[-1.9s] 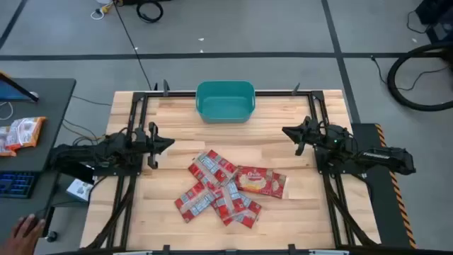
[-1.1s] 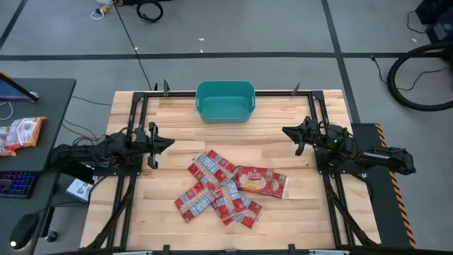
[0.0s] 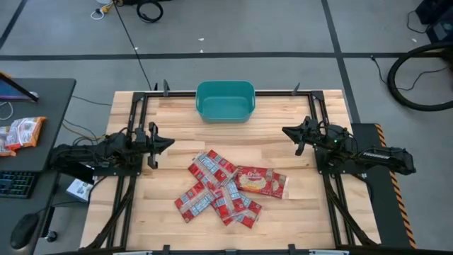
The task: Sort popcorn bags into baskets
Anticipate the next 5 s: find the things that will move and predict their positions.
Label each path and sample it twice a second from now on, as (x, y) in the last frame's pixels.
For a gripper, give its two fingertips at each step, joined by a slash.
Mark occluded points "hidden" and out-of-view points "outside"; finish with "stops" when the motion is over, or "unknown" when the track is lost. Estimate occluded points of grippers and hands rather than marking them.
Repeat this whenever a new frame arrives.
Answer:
robot's left gripper: (175, 141)/(175, 141) (175, 141)/(175, 141) (170, 136)/(169, 136) (180, 145)/(180, 146) (187, 162)/(187, 164) (202, 173)/(201, 176) (205, 185)/(204, 195) (205, 197)/(207, 207) (206, 205)/(211, 214) (201, 204)/(206, 212) (195, 201)/(199, 208)
robot's right gripper: (282, 129)/(282, 128) (282, 129)/(282, 128) (283, 127)/(283, 126) (285, 127)/(285, 126) (280, 133)/(280, 132) (273, 140)/(273, 139) (262, 146)/(262, 145) stops

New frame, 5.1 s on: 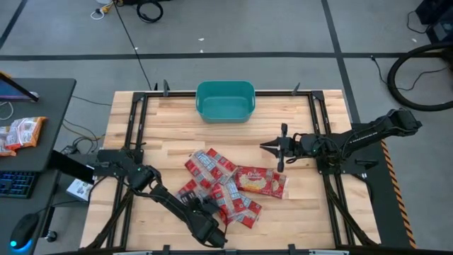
red popcorn bag with blue label: (190, 196) (187, 197) (184, 197) (184, 198) (185, 199) (187, 203) (188, 206) (188, 207) (188, 208) (188, 208) (189, 203)
robot's left gripper: (194, 202)/(197, 207) (194, 202)/(195, 202) (190, 198)/(193, 203) (184, 193)/(186, 196) (183, 195)/(189, 201) (187, 198)/(188, 198) (193, 195)/(194, 198) (186, 188)/(190, 197) (186, 192)/(190, 199) (188, 196)/(189, 196) (193, 193)/(193, 193)

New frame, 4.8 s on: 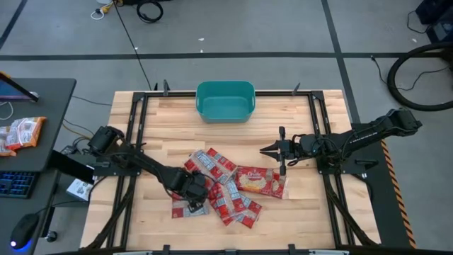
red popcorn bag with blue label: (190, 205) (189, 199) (205, 176) (219, 141) (229, 107) (226, 95) (224, 104) (224, 109) stops
robot's left gripper: (193, 194)/(193, 194) (196, 189)/(196, 189) (208, 168)/(208, 168) (217, 133)/(217, 133) (230, 101)/(230, 101) (225, 86)/(225, 86) (226, 88)/(227, 88) (226, 99)/(226, 101) (224, 134)/(223, 136) (212, 161)/(212, 163) (195, 171)/(194, 180)
robot's right gripper: (260, 152)/(260, 151) (260, 152)/(260, 151) (260, 152)/(260, 151) (260, 153)/(260, 151) (261, 152)/(261, 150) (260, 142)/(261, 140) (259, 136)/(260, 135) (260, 135)/(260, 134) (260, 136)/(260, 134) (261, 134)/(262, 132) (260, 128)/(261, 126)

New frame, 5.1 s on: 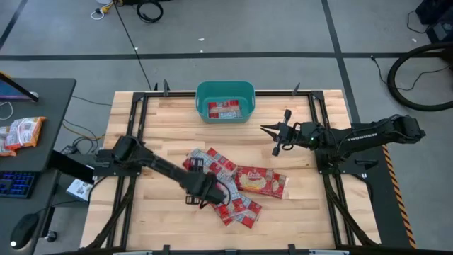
red popcorn bag with blue label: (202, 167) (202, 167) (202, 167) (201, 166) (211, 145) (222, 118) (228, 103) (225, 105) (223, 107) stops
robot's left gripper: (195, 172)/(193, 183) (199, 172)/(199, 184) (200, 169)/(200, 179) (200, 173)/(200, 174) (210, 152)/(210, 153) (224, 119)/(224, 120) (226, 104)/(226, 105) (221, 104)/(222, 107) (231, 109)/(232, 117) (221, 154)/(219, 162) (216, 165)/(214, 177)

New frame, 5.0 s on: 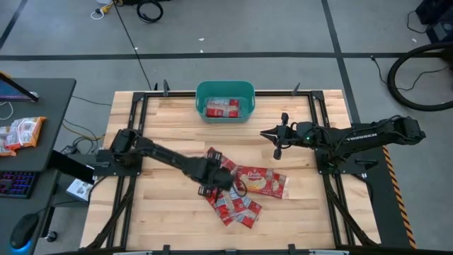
red popcorn bag with blue label: (217, 165) (217, 165) (217, 163) (218, 159) (222, 128) (224, 102) (221, 103) stops
robot's left gripper: (216, 165)/(214, 177) (210, 166)/(208, 177) (213, 164)/(211, 173) (213, 164)/(213, 164) (225, 130)/(225, 130) (221, 102)/(221, 102) (222, 101)/(224, 106) (230, 151)/(228, 158) (238, 172)/(236, 179) (251, 176)/(250, 188) (255, 180)/(254, 192)
robot's right gripper: (260, 134)/(260, 132) (259, 133)/(260, 131) (259, 133)/(260, 132) (259, 133)/(260, 132) (259, 133)/(260, 132) (259, 133)/(260, 132) (259, 133)/(260, 132) (260, 134)/(260, 132) (259, 133)/(260, 131) (267, 131)/(267, 130) (270, 140)/(270, 139)

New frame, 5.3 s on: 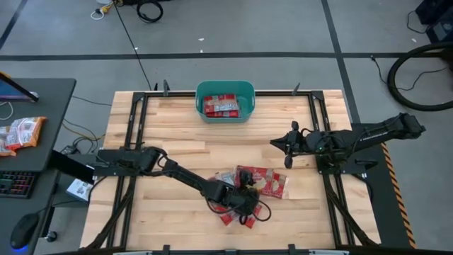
red Orville popcorn bag: (253, 179) (253, 177) (250, 176) (237, 148) (226, 117) (221, 103) stops
red popcorn bag with blue label: (226, 192) (220, 185) stops
robot's left gripper: (256, 182)/(254, 194) (254, 180)/(253, 189) (252, 182)/(252, 182) (240, 155)/(240, 156) (229, 117)/(229, 118) (228, 103)/(229, 104) (228, 104)/(227, 112) (242, 148)/(241, 157) (254, 172)/(252, 182) (255, 180)/(253, 190) (254, 181)/(253, 184)

